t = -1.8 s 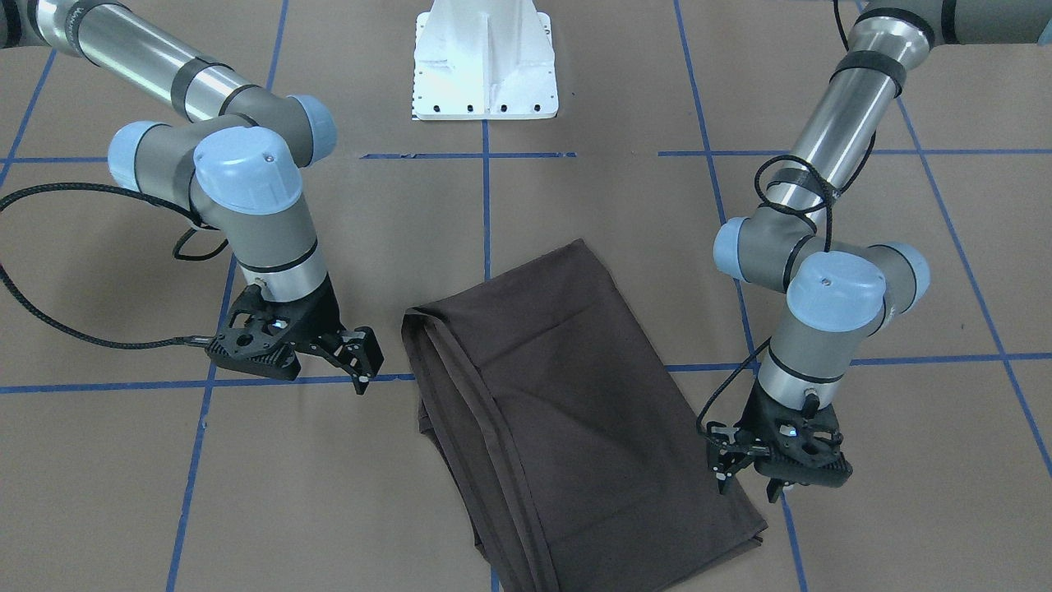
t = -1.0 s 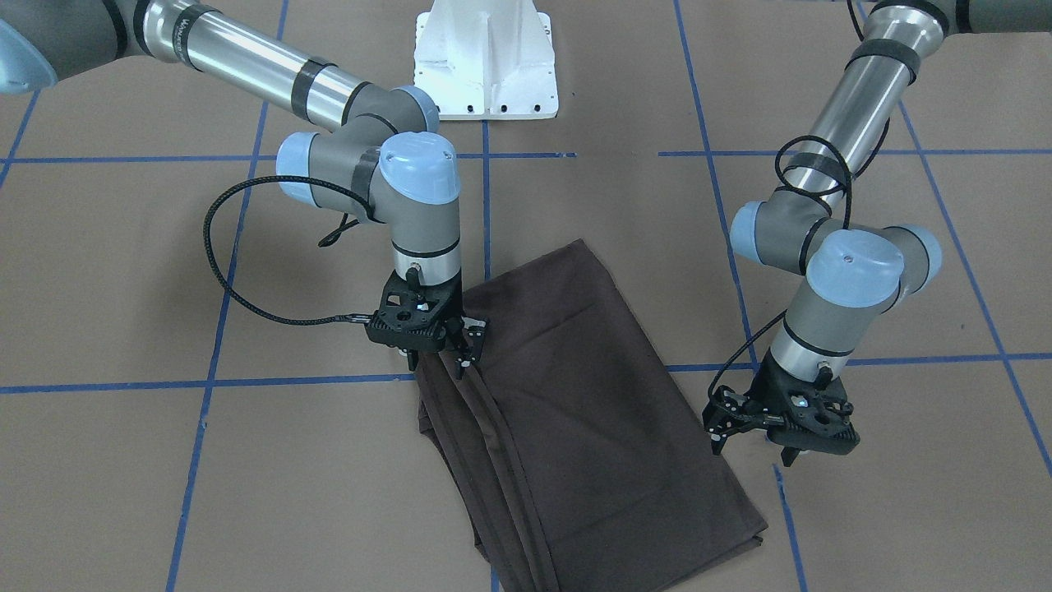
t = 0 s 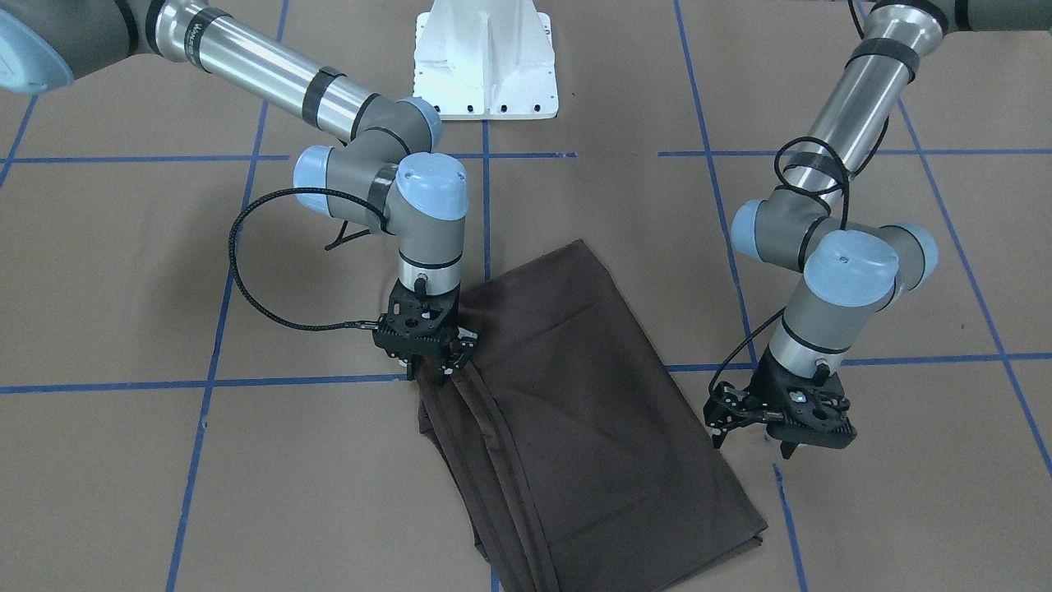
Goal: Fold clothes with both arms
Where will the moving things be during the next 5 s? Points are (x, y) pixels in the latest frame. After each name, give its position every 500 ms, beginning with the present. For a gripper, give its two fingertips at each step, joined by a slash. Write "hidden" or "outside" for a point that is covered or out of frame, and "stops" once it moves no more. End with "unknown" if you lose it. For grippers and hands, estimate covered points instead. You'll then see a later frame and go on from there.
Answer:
dark brown garment: (575, 424) (575, 424) (572, 421) (567, 418) (563, 415) (518, 383) (467, 347) stops
robot's right gripper: (440, 382)/(412, 377) (438, 384)/(411, 380) (429, 384)/(424, 383) (432, 383)/(431, 383) (431, 364)/(429, 364) (396, 288)/(395, 288) (363, 254)/(356, 253) (383, 218)/(341, 222) (402, 198)/(357, 208) (387, 210)/(375, 213) (383, 212)/(381, 212)

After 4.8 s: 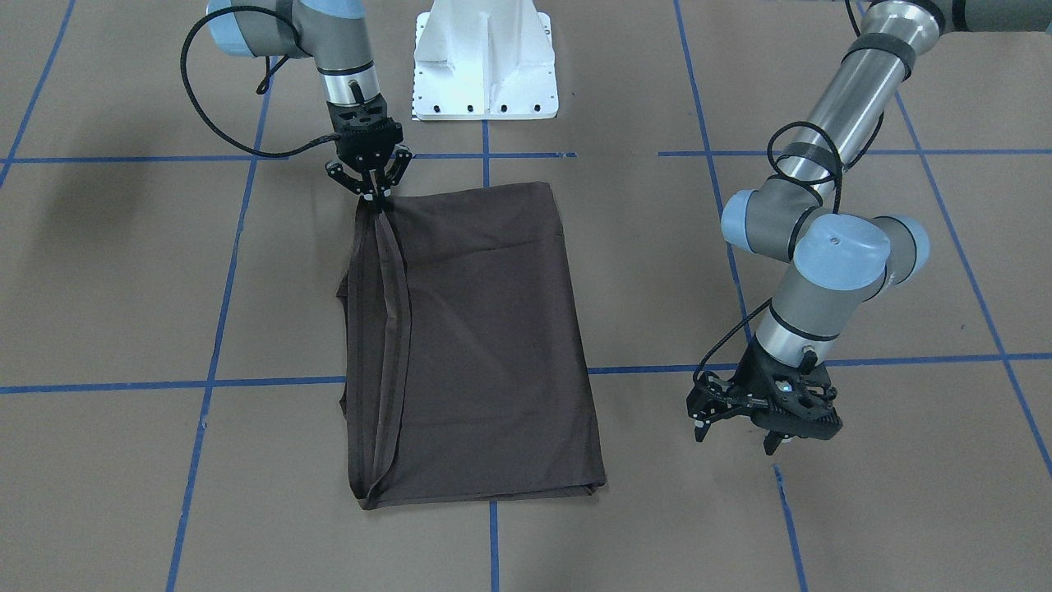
robot's left gripper: (762, 451)/(699, 438) (762, 450)/(698, 437) (758, 448)/(695, 436) (755, 447)/(692, 434) (738, 440)/(675, 425) (638, 351)/(584, 340) (572, 240)/(536, 235) (553, 206)/(520, 203) (547, 199)/(517, 198) (542, 194)/(515, 194) (532, 192)/(517, 192)
robot's right gripper: (386, 211)/(378, 213) (381, 214)/(380, 214) (359, 214)/(358, 214) (351, 211)/(348, 212) (369, 202)/(319, 207) (350, 211)/(294, 222) (334, 218)/(279, 228) stops

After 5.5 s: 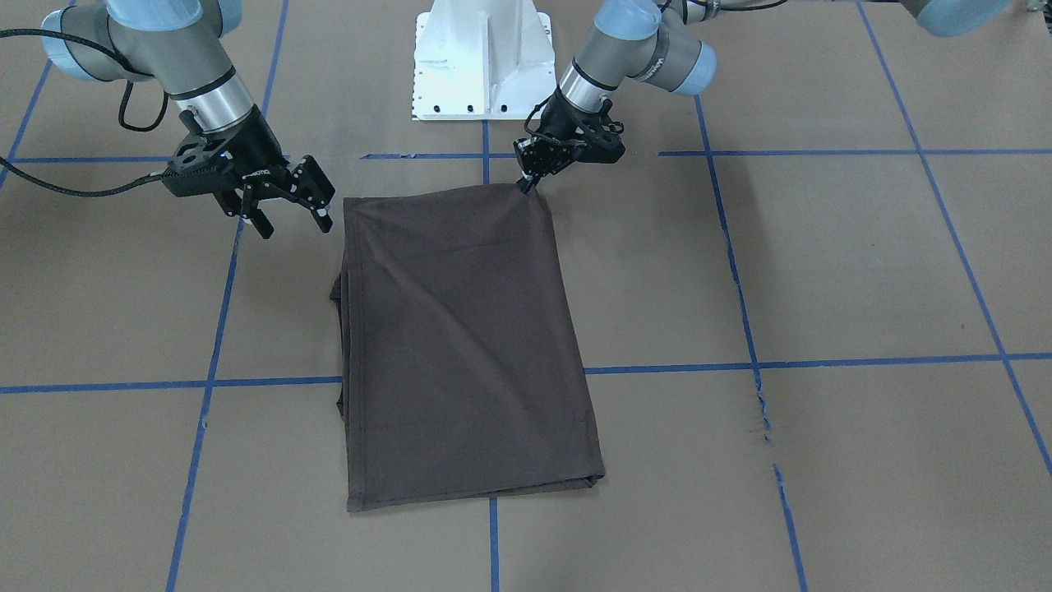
robot's right gripper: (327, 230)/(273, 236) (331, 245)/(284, 241) (356, 247)/(317, 240) (365, 246)/(326, 240) (371, 244)/(335, 239) (379, 250)/(344, 244) (384, 252)/(351, 247) (382, 251)/(350, 246) (380, 252)/(347, 247) (376, 253)/(349, 249) (371, 253)/(355, 251)

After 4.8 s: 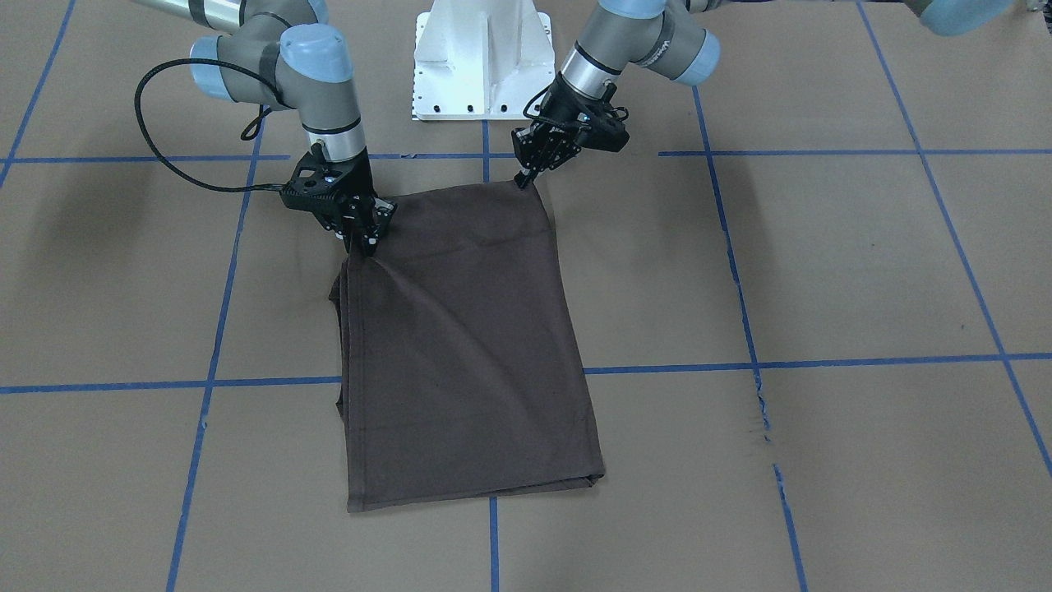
dark brown garment: (464, 345) (464, 345) (467, 314) (471, 278) (468, 223) (468, 235) (469, 267) (469, 282) stops
robot's left gripper: (520, 188)/(519, 188) (520, 188)/(519, 188) (523, 173)/(521, 173) (531, 111)/(529, 111) (551, 62)/(549, 62) (548, 125)/(546, 124) (555, 212)/(553, 212) (557, 262)/(555, 262) (564, 277)/(551, 277) (602, 264)/(549, 255) (613, 262)/(555, 251)
robot's right gripper: (373, 254)/(352, 250) (367, 251)/(364, 251) (374, 236)/(372, 235) (372, 190)/(370, 189) (365, 130)/(363, 130) (378, 188)/(375, 188) (376, 259)/(374, 259) (380, 279)/(378, 278) (389, 286)/(366, 281) (424, 260)/(365, 255) (457, 235)/(399, 233)

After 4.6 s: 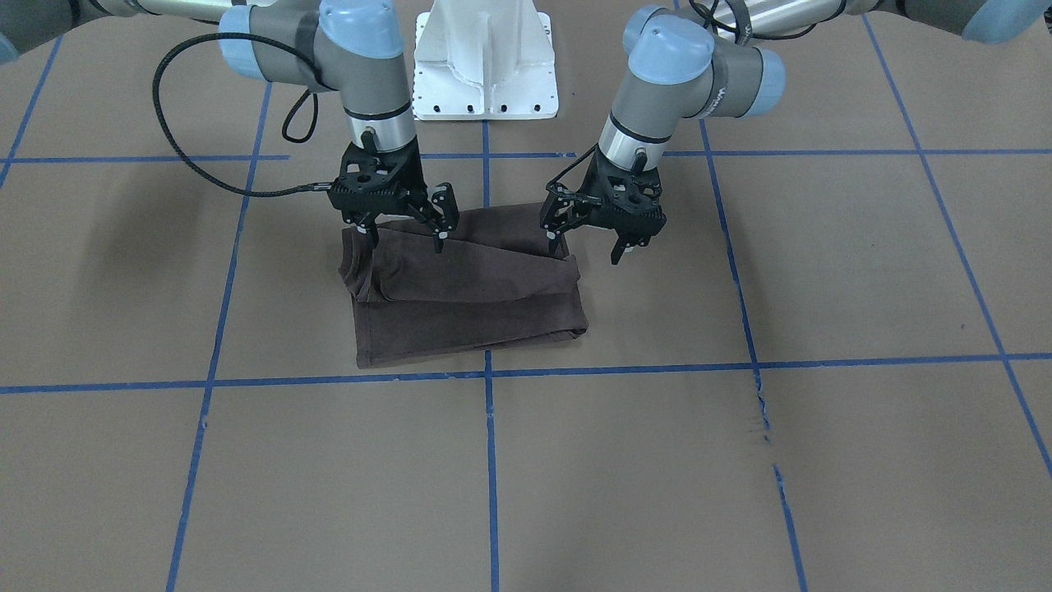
robot's left gripper: (609, 263)/(553, 252) (613, 262)/(556, 251) (613, 262)/(555, 251) (613, 262)/(555, 251) (613, 262)/(556, 251) (614, 264)/(557, 253) (614, 263)/(557, 252) (613, 262)/(556, 251) (612, 261)/(555, 250) (593, 258)/(543, 254) (571, 263)/(544, 263)
robot's right gripper: (438, 249)/(379, 245) (460, 236)/(403, 233) (464, 242)/(409, 238) (465, 242)/(411, 237) (474, 239)/(420, 235) (472, 243)/(418, 238) (463, 255)/(409, 249) (438, 295)/(380, 288) (436, 357)/(373, 352) (433, 361)/(366, 360) (431, 361)/(363, 360)

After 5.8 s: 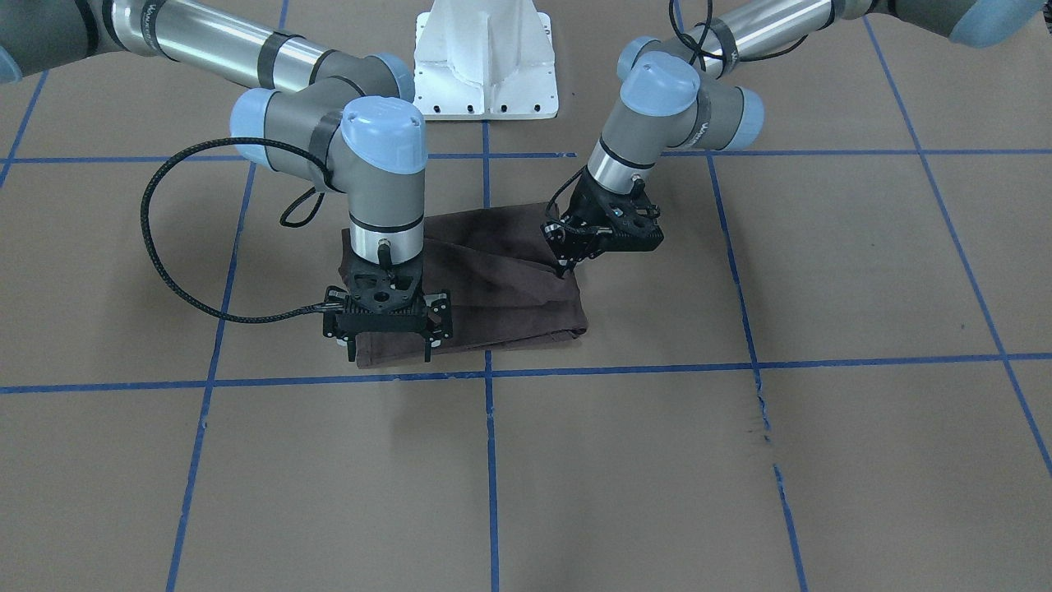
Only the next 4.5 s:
robot's left gripper: (560, 275)/(560, 276) (568, 322)/(567, 322) (586, 338)/(578, 340) (638, 327)/(584, 323) (651, 322)/(594, 314) stops
robot's right gripper: (424, 358)/(356, 357) (417, 353)/(349, 353) (422, 334)/(354, 336) (460, 290)/(396, 292) (466, 259)/(415, 260) (458, 251)/(417, 254) (451, 252)/(416, 255) (444, 253)/(414, 256) (406, 280)/(404, 280) (379, 329)/(377, 329)

